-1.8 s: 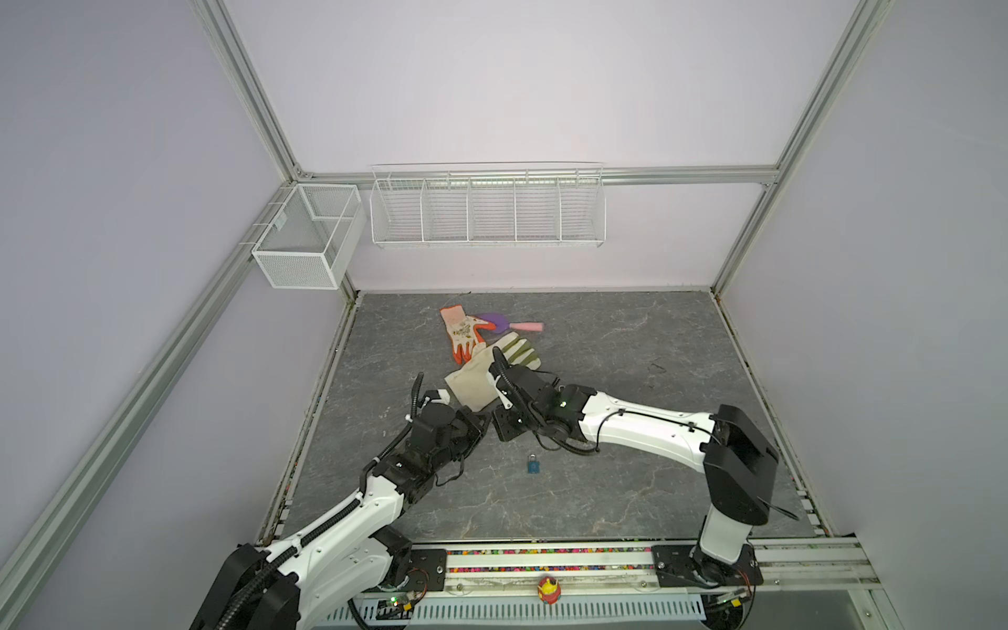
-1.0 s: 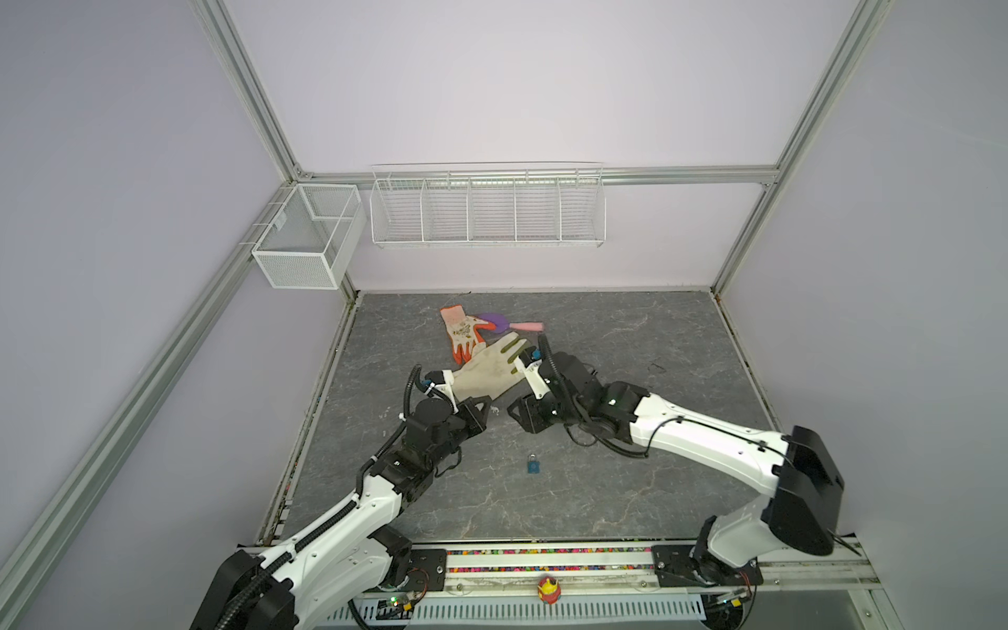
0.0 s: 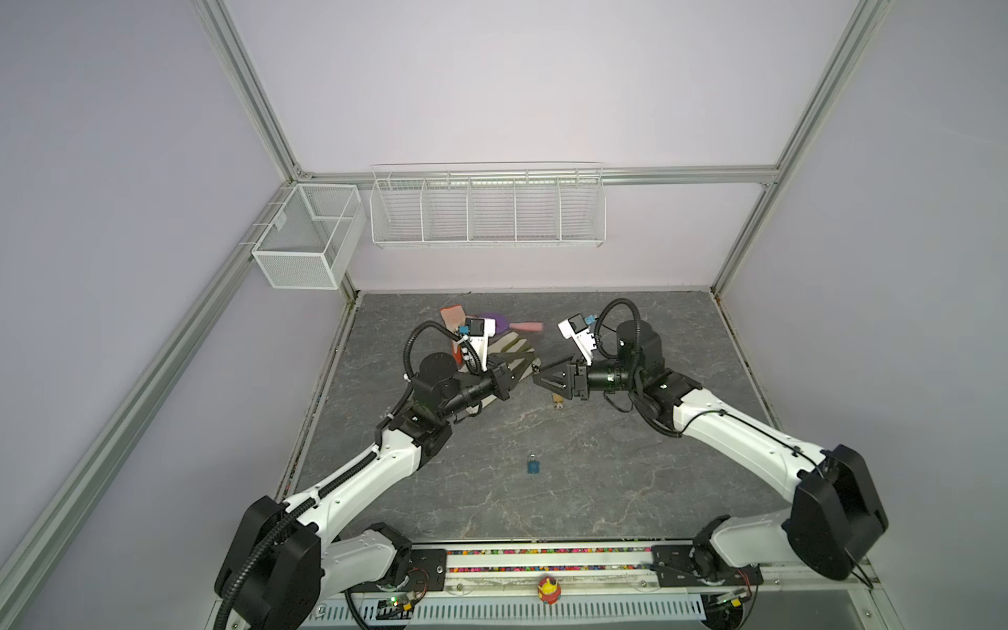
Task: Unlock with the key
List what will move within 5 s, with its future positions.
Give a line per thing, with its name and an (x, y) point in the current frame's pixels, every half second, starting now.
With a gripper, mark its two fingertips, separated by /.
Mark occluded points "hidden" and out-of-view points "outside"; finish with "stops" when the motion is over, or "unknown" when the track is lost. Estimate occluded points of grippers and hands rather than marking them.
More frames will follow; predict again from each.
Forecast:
small silver key: (532, 367) (535, 363) (535, 362) (535, 362) (536, 362) (545, 369) (561, 389) (578, 433) stops
robot's left gripper: (532, 356)/(533, 356) (533, 353)/(534, 353) (533, 352)/(534, 352) (533, 352)/(534, 352) (534, 352)/(535, 353) (530, 350)/(538, 354) (510, 386)/(532, 386) (513, 453)/(541, 450) (520, 466)/(545, 466) (519, 467)/(540, 468) (515, 470)/(532, 470)
robot's right gripper: (533, 379)/(538, 373) (530, 376)/(532, 372) (530, 375)/(532, 372) (530, 373)/(531, 371) (531, 372)/(532, 371) (533, 373)/(534, 373) (561, 399)/(562, 398) (578, 444)/(579, 444) (580, 440)/(581, 441) stops

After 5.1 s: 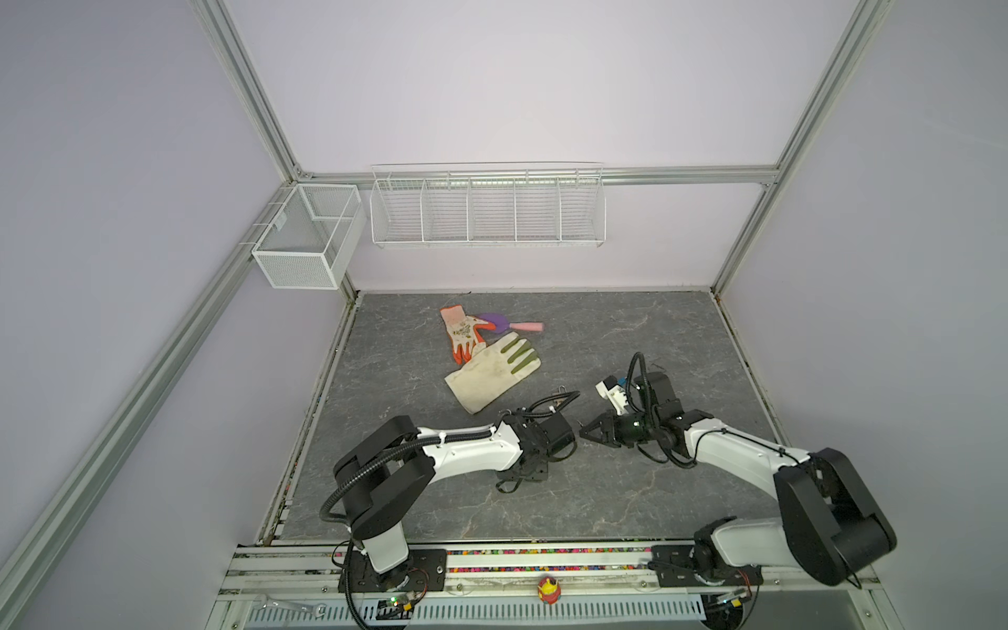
small silver key: (581, 427) (580, 427) (579, 426) (578, 425) (578, 424) (564, 427) (541, 418) (530, 413) hidden (531, 413) (530, 411)
robot's left gripper: (514, 470)/(532, 471) (515, 468)/(530, 469) (516, 470)/(530, 469) (517, 470)/(528, 468) (518, 468)/(527, 467) (511, 423)/(519, 420) (515, 400)/(523, 395) stops
robot's right gripper: (580, 434)/(581, 435) (580, 434)/(581, 435) (579, 433)/(580, 434) (578, 433)/(579, 433) (578, 432)/(579, 432) (567, 438)/(569, 438) (537, 428)/(538, 428) (528, 415)/(529, 415) stops

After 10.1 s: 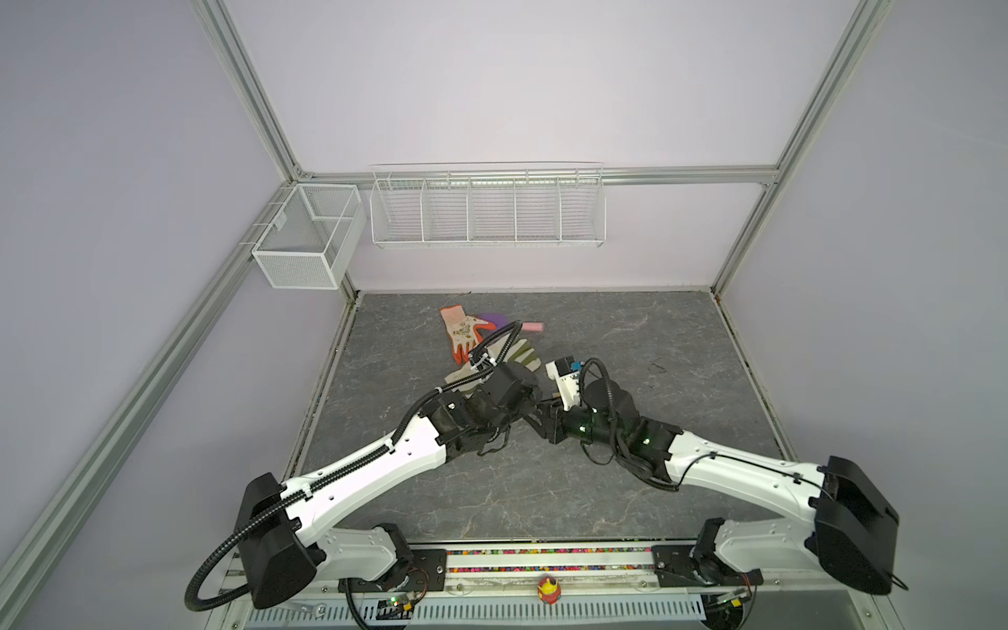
robot's left gripper: (517, 395)/(525, 390) (516, 390)/(524, 386) (517, 387)/(525, 382) (518, 387)/(525, 382) (518, 389)/(526, 385) (519, 387)/(526, 382) (519, 381)/(526, 376) (514, 373)/(521, 369) stops
robot's right gripper: (518, 411)/(528, 407) (527, 403)/(533, 400) (528, 395)/(532, 393) (527, 395)/(529, 394) (527, 393)/(528, 393) (526, 390)/(527, 390) (526, 388)/(532, 385) (526, 383)/(535, 378) (522, 383)/(528, 381) stops

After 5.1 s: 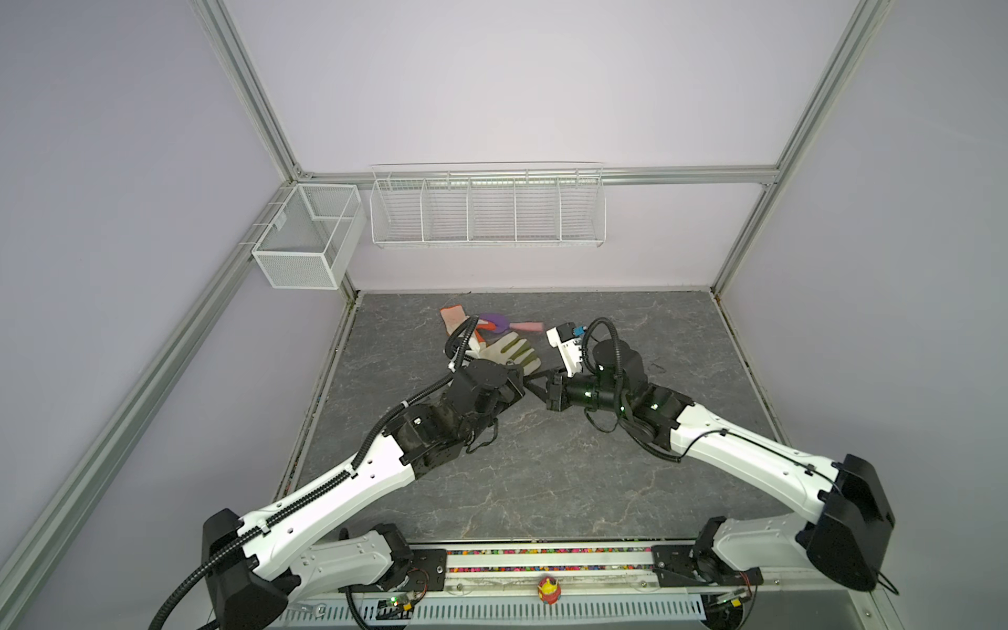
small blue padlock: hidden (515, 370) (513, 365) hidden (510, 402) (511, 403) (512, 405) (512, 406) stops
robot's left gripper: (514, 375)/(520, 370) (514, 373)/(519, 368) (514, 366)/(519, 361) (506, 379)/(514, 375) (505, 400)/(514, 401) (505, 409)/(513, 412) stops
robot's right gripper: (521, 381)/(522, 381) (519, 378)/(520, 378) (520, 372)/(520, 372) (527, 387)/(537, 385) (523, 390)/(547, 380) (512, 391)/(539, 379) (511, 392)/(539, 378) (514, 392)/(541, 378) (521, 387)/(548, 373) (514, 392)/(541, 378) (522, 398)/(548, 385)

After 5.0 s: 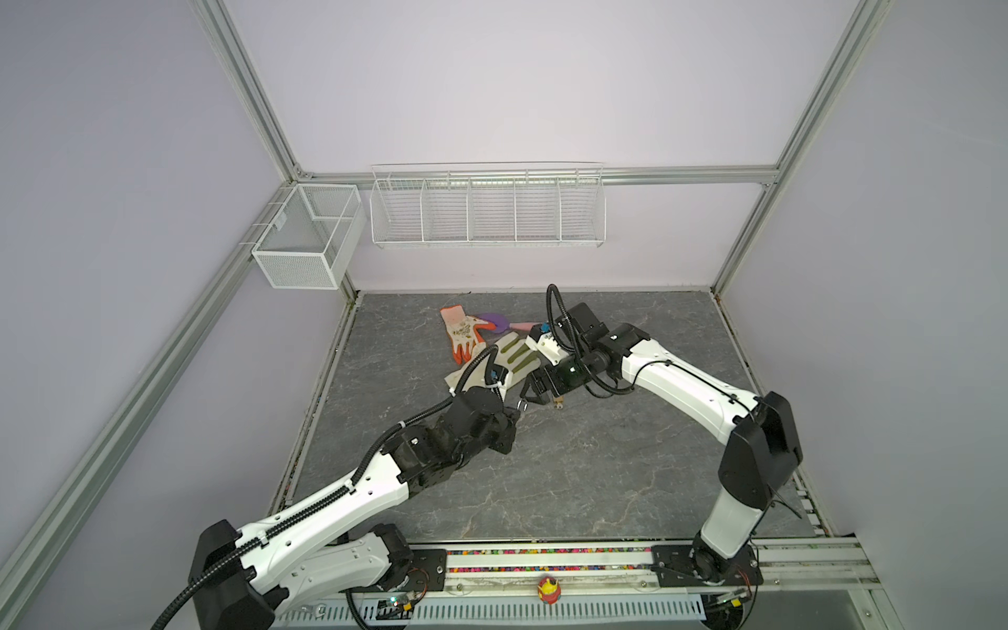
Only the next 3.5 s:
small blue padlock: (520, 408) (520, 407) hidden hidden hidden (553, 455) stops
robot's left gripper: (508, 410)/(517, 413) (509, 408)/(518, 411) (525, 436)/(533, 437) (548, 453)/(556, 454) (544, 454)/(560, 456) (488, 383)/(531, 375) (351, 408)/(391, 387) (369, 388)/(408, 375)
robot's right gripper: (522, 398)/(549, 385) (529, 404)/(555, 391) (585, 400)/(619, 396) (605, 388)/(639, 392) (611, 391)/(645, 396) (663, 366)/(698, 378) (686, 388)/(721, 402) (658, 382)/(691, 385)

